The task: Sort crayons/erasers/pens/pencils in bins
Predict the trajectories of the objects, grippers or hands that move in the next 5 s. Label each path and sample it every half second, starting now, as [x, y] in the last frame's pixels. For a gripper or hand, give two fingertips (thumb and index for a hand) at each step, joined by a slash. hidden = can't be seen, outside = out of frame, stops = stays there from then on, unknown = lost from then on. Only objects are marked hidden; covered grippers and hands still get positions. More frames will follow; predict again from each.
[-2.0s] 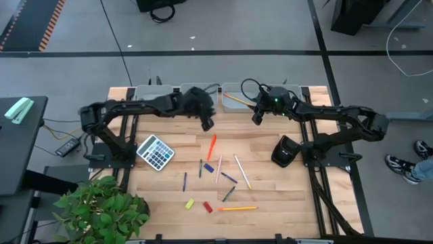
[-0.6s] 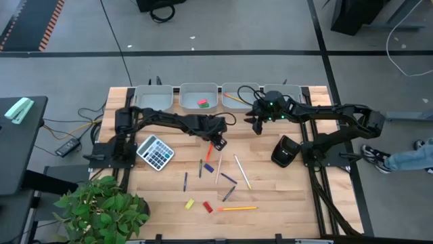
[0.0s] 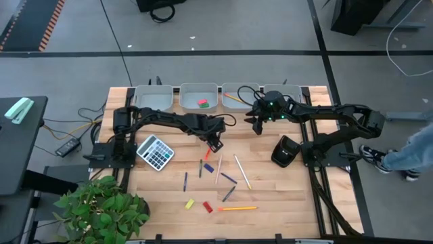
orange pen: [211, 147] [209, 147] [208, 144] [212, 135] [224, 123] [238, 112] [243, 117] stops
robot's left gripper: [210, 134]/[215, 140] [209, 136]/[213, 142] [211, 136]/[213, 141] [218, 132]/[219, 135] [233, 118]/[233, 120] [245, 102]/[245, 104] [239, 97]/[239, 98] [236, 104]/[236, 104] [232, 108]/[232, 108] [232, 112]/[232, 113] [232, 113]/[232, 113]
robot's right gripper: [244, 120]/[246, 115] [244, 119]/[246, 114] [245, 117]/[247, 113] [246, 117]/[248, 112] [254, 109]/[257, 104] [258, 104]/[260, 99] [253, 102]/[256, 98] [252, 119]/[254, 114] [251, 126]/[253, 121] stops

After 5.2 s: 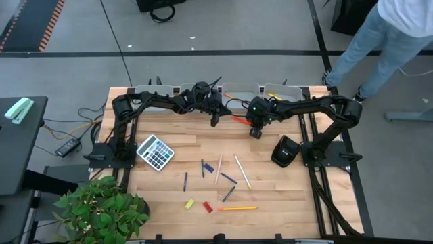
orange pen: [243, 120] [259, 107] [275, 98] [281, 100] stops
robot's left gripper: [232, 113]/[232, 113] [231, 113]/[231, 114] [231, 115]/[231, 115] [231, 115]/[231, 116] [231, 116]/[231, 117] [231, 116]/[231, 116] [231, 116]/[231, 116] [231, 118]/[231, 118] [223, 124]/[223, 124] [218, 135]/[218, 135] [215, 146]/[215, 146]
robot's right gripper: [251, 125]/[252, 123] [262, 118]/[263, 115] [284, 106]/[286, 104] [288, 107]/[293, 102] [277, 120]/[281, 116] [282, 117]/[287, 114] [283, 116]/[288, 113] [281, 117]/[286, 114] [269, 135]/[273, 132] [256, 147]/[259, 142] [257, 142]/[259, 136]

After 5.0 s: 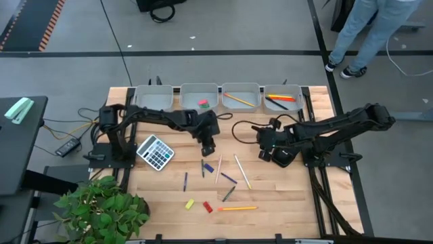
hand on the right: outside outside outside outside outside outside [390, 2]/[387, 6] [392, 21]/[390, 27] [410, 45]/[414, 52] outside outside
robot's left gripper: [215, 146]/[215, 146] [217, 146]/[219, 148] [216, 145]/[220, 148] [218, 152]/[220, 154] [224, 153]/[225, 154] [222, 158]/[224, 160] [221, 161]/[223, 163] [220, 159]/[223, 161] [218, 160]/[222, 163] stops
robot's right gripper: [257, 142]/[259, 136] [250, 125]/[252, 119] [246, 119]/[248, 113] [245, 126]/[246, 120] [243, 134]/[244, 128] [251, 136]/[252, 130] [251, 136]/[251, 130] stops

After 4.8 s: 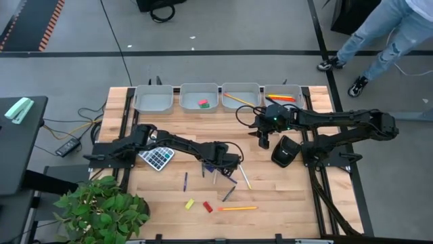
robot's left gripper: [215, 160]/[221, 163] [216, 159]/[220, 162] [217, 160]/[220, 163] [217, 160]/[220, 163] [220, 160]/[221, 161] [223, 159]/[223, 160] [228, 159]/[228, 160] [221, 157]/[223, 159] [220, 163]/[221, 165] [216, 162]/[219, 168] [215, 163]/[218, 168]
robot's right gripper: [248, 134]/[249, 128] [248, 133]/[249, 126] [247, 132]/[248, 126] [249, 134]/[250, 128] [253, 136]/[254, 130] [257, 139]/[258, 134] [267, 135]/[268, 130] [268, 137]/[269, 132] [268, 138]/[269, 133] [268, 139]/[269, 133] [269, 145]/[268, 139]

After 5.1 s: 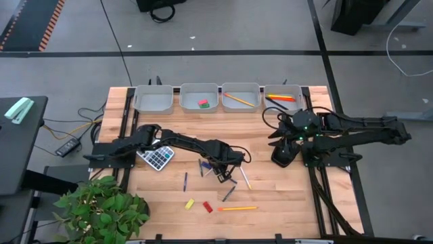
pale pink pen: [216, 166] [216, 165] [225, 153] [227, 155] [228, 155] [228, 155] [228, 155] [229, 154] [230, 153] [239, 146] [252, 127]
robot's left gripper: [215, 163]/[218, 168] [216, 163]/[216, 164] [225, 148]/[226, 148] [228, 136]/[228, 136] [221, 129]/[221, 129] [214, 120]/[214, 121] [215, 128]/[215, 128] [218, 127]/[218, 128] [217, 127]/[217, 128] [217, 127]/[217, 128] [220, 125]/[220, 126]
robot's right gripper: [268, 145]/[268, 138] [268, 144]/[268, 137] [267, 133]/[268, 126] [271, 112]/[274, 106] [259, 132]/[261, 125] [241, 142]/[242, 136] [238, 155]/[237, 148] [239, 156]/[238, 149] [238, 153]/[238, 151] [238, 148]/[238, 147] [249, 133]/[249, 132]

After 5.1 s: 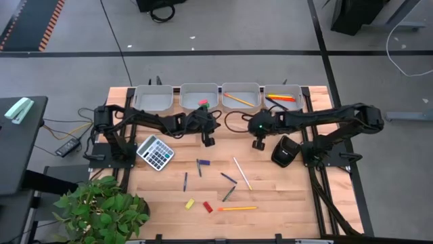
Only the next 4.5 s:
pale pink pen: [254, 123] [263, 111] [272, 100] hidden hidden hidden hidden hidden hidden hidden
robot's left gripper: [220, 123]/[220, 124] [220, 111]/[220, 112] [222, 106]/[222, 107] [222, 102]/[222, 103] [216, 91]/[217, 91] [214, 87]/[215, 88] stops
robot's right gripper: [252, 131]/[252, 130] [265, 111]/[266, 110] [278, 102]/[278, 101] [289, 99]/[289, 99] [295, 101]/[296, 101] [296, 104]/[297, 103] [295, 105]/[296, 104] [295, 106]/[298, 103] [292, 104]/[296, 100] [288, 102]/[291, 99]

